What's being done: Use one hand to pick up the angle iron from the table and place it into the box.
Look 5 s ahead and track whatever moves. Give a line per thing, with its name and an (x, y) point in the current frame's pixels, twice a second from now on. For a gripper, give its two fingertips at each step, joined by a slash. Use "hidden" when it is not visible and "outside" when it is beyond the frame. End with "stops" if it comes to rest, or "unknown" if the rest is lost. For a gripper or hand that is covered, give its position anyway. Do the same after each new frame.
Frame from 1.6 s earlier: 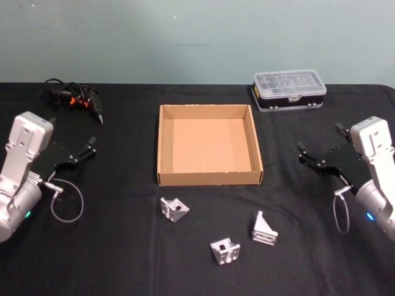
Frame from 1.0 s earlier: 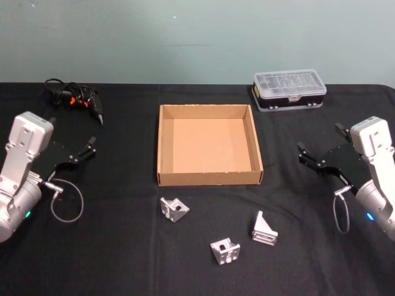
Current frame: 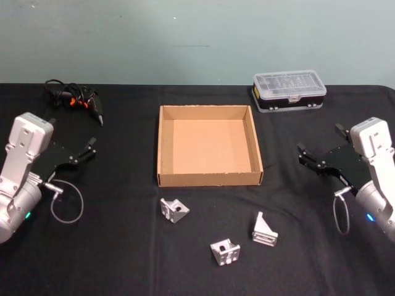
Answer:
robot's right gripper: (302, 147)/(337, 128) (303, 147)/(338, 128) (316, 141)/(353, 124) (329, 145)/(363, 124) (315, 203)/(337, 171) (298, 252)/(312, 214) (280, 264)/(292, 225) (266, 260)/(279, 222) (261, 261)/(274, 224) (261, 259)/(272, 227) (266, 249)/(271, 236)

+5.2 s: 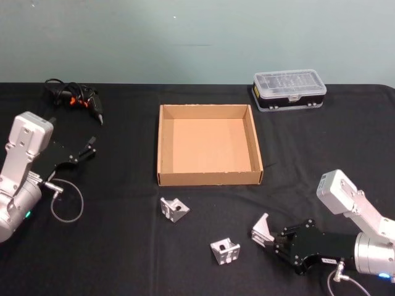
silver angle bracket: (262, 231) (260, 228) (256, 180) (250, 141) (240, 141) (232, 142) (226, 147) stops
robot's right gripper: (268, 246)/(270, 239) (269, 242)/(270, 239) (273, 192)/(275, 190) (254, 151)/(256, 149) (240, 142)/(242, 140) (235, 150)/(237, 148) (233, 154)/(236, 150) (229, 155)/(243, 141) (231, 152)/(255, 129) (243, 149)/(267, 122) (250, 183)/(264, 142)

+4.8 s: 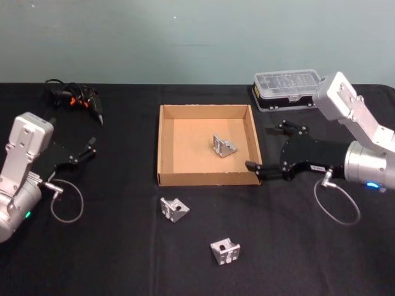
silver angle bracket: (225, 252) (225, 252) (225, 252) (225, 252) (225, 252) (225, 252) (228, 252) (227, 250) (222, 195) (213, 151) (201, 146)
robot's right gripper: (250, 164)/(269, 130) (246, 224)/(249, 177) (244, 260)/(239, 213) (237, 282)/(229, 235) (232, 284)/(226, 238) (229, 276)/(224, 239) (228, 266)/(226, 250) (227, 259)/(227, 254) (222, 197)/(223, 193) (211, 146)/(213, 142) (196, 143)/(198, 140)

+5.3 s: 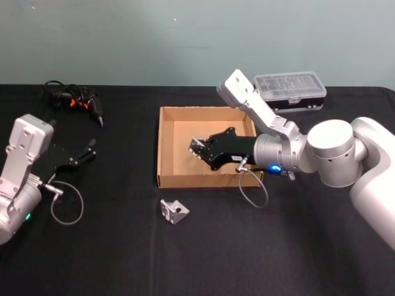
silver angle bracket: (199, 149) (199, 157) (198, 162) stops
robot's right gripper: (195, 147)/(197, 144) (194, 155)/(198, 149) (193, 158)/(206, 140) (198, 153)/(219, 127) (211, 147)/(237, 121) (198, 163)/(223, 133) (170, 193)/(194, 160) (160, 210)/(182, 178) (157, 219)/(178, 188) (155, 222)/(176, 191) (155, 224)/(173, 197)

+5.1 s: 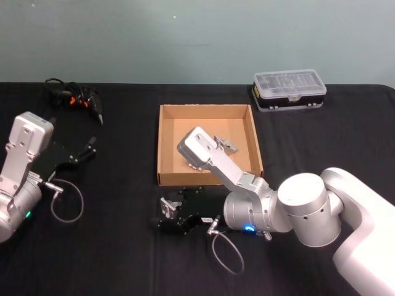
silver angle bracket: (173, 209) (170, 209) (169, 215) (181, 181) (216, 140) (225, 123) (209, 121) (196, 127) (193, 135) (193, 142) (192, 148)
robot's right gripper: (155, 224)/(172, 198) (161, 217)/(168, 207) (163, 215)/(165, 212) (172, 184)/(175, 181) (214, 139)/(216, 136) (223, 124)/(226, 122) (205, 123)/(207, 121) (190, 128)/(192, 126) (186, 134)/(188, 131) (185, 141)/(188, 138) (182, 140)/(194, 128)

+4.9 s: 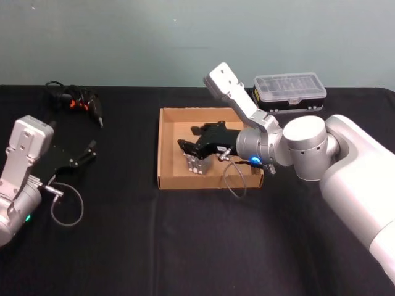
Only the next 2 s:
robot's right gripper: (182, 141)/(192, 132) (185, 129)/(207, 109) (213, 118)/(242, 93) (244, 123)/(275, 98) (253, 125)/(286, 101)

